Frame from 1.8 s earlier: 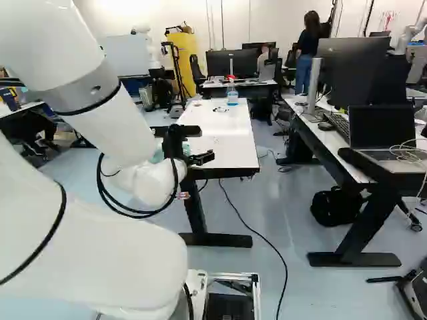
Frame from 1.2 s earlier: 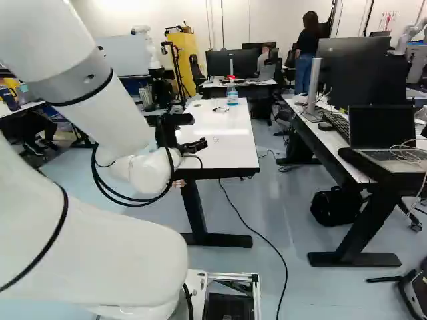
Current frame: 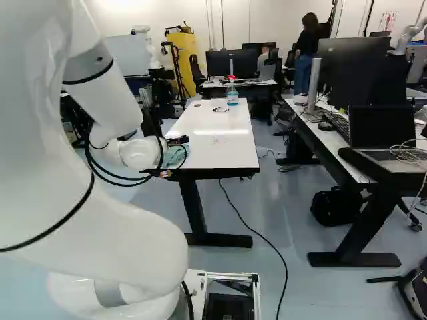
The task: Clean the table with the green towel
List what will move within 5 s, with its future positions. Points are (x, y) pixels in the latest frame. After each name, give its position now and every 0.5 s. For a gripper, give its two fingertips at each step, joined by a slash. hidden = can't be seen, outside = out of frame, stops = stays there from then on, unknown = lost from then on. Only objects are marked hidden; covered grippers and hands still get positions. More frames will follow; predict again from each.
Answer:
green towel: (171, 154) (171, 154) (171, 154) (171, 154) (171, 154) (171, 153) (172, 149) (173, 145) (176, 135) (182, 126) (190, 120)
robot's right gripper: (158, 143)/(186, 140) (154, 147)/(182, 143) (156, 150)/(183, 146) (159, 155)/(185, 151) (159, 155)/(185, 152) (168, 155)/(179, 153) (170, 153)/(176, 152) (170, 145)/(176, 144) (172, 134)/(178, 133) (179, 124)/(185, 123) (188, 117)/(194, 117)

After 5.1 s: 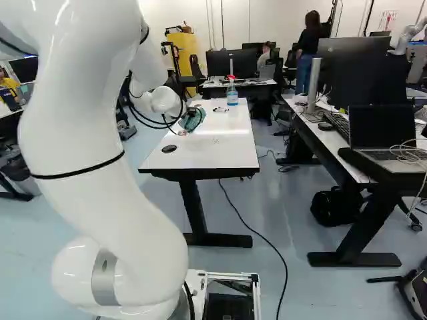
green towel: (192, 119) (200, 117) (201, 119) (202, 124) (203, 129) (204, 134) (204, 135) stops
robot's right gripper: (190, 117)/(196, 116) (198, 114)/(203, 114) (198, 116)/(204, 116) (200, 120)/(205, 120) (202, 125)/(207, 125) (202, 129)/(207, 129) (202, 131)/(207, 131) (202, 133)/(207, 133) (202, 137)/(207, 137) stops

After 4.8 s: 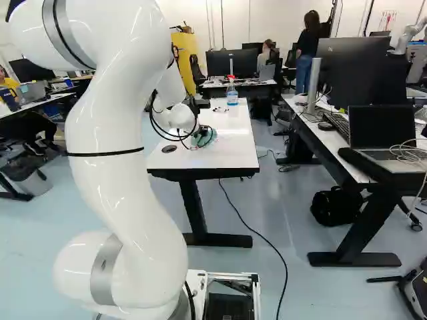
green towel: (204, 137) (208, 136) (213, 135) (222, 134) (228, 135) (226, 138) (222, 141) (214, 142) (208, 139) (208, 137) (213, 134)
robot's right gripper: (202, 137)/(207, 137) (204, 135)/(209, 135) (212, 133)/(217, 133) (221, 132)/(225, 132) (228, 133)/(233, 133) (226, 137)/(231, 137) (221, 140)/(226, 141) (212, 141)/(217, 142) (205, 139)/(210, 139) (206, 135)/(211, 135) (211, 132)/(216, 133)

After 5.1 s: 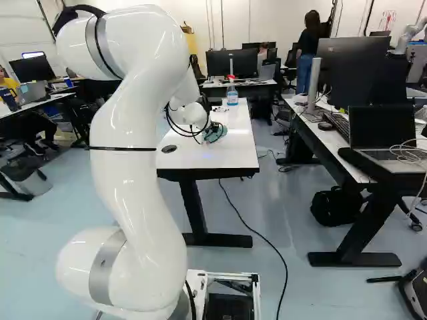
green towel: (214, 134) (223, 133) (224, 135) (225, 138) (221, 140) (217, 141) (209, 140) (201, 141) (193, 143) (191, 141) (193, 135)
robot's right gripper: (213, 132)/(218, 132) (221, 132)/(226, 132) (228, 133)/(232, 134) (225, 137)/(230, 137) (217, 140)/(223, 140) (216, 139)/(221, 139) (209, 137)/(214, 138) (198, 138)/(204, 138) (189, 141)/(195, 141) (188, 138)/(193, 138) (190, 132)/(195, 132)

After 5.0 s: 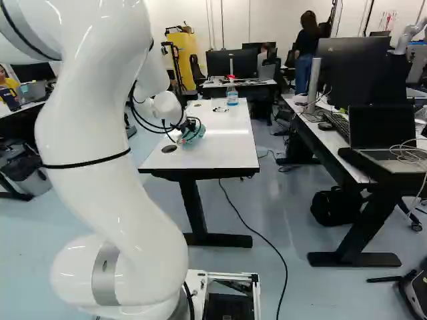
green towel: (193, 135) (199, 135) (199, 137) (199, 138) (199, 139) (199, 139) (201, 138) (206, 137) (213, 137) (216, 139) (218, 142)
robot's right gripper: (190, 132)/(195, 132) (196, 133)/(201, 133) (197, 135)/(202, 135) (197, 137)/(202, 137) (197, 139)/(202, 139) (197, 139)/(202, 139) (198, 138)/(202, 138) (205, 137)/(210, 137) (213, 136)/(218, 136) (218, 139)/(223, 139) (216, 143)/(221, 144)

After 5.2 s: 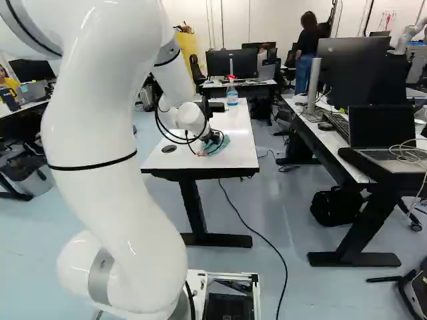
green towel: (216, 144) (206, 145) (203, 142) (205, 138) (211, 136) (220, 135) (225, 139) (222, 142) (215, 145) (213, 145) (208, 149)
robot's right gripper: (213, 144)/(219, 145) (204, 145)/(210, 146) (201, 143)/(206, 143) (203, 138)/(208, 138) (211, 136)/(215, 136) (219, 136)/(224, 136) (223, 139)/(228, 139) (220, 143)/(225, 143) (212, 145)/(218, 146) (212, 142)/(217, 143) (207, 147)/(212, 147)

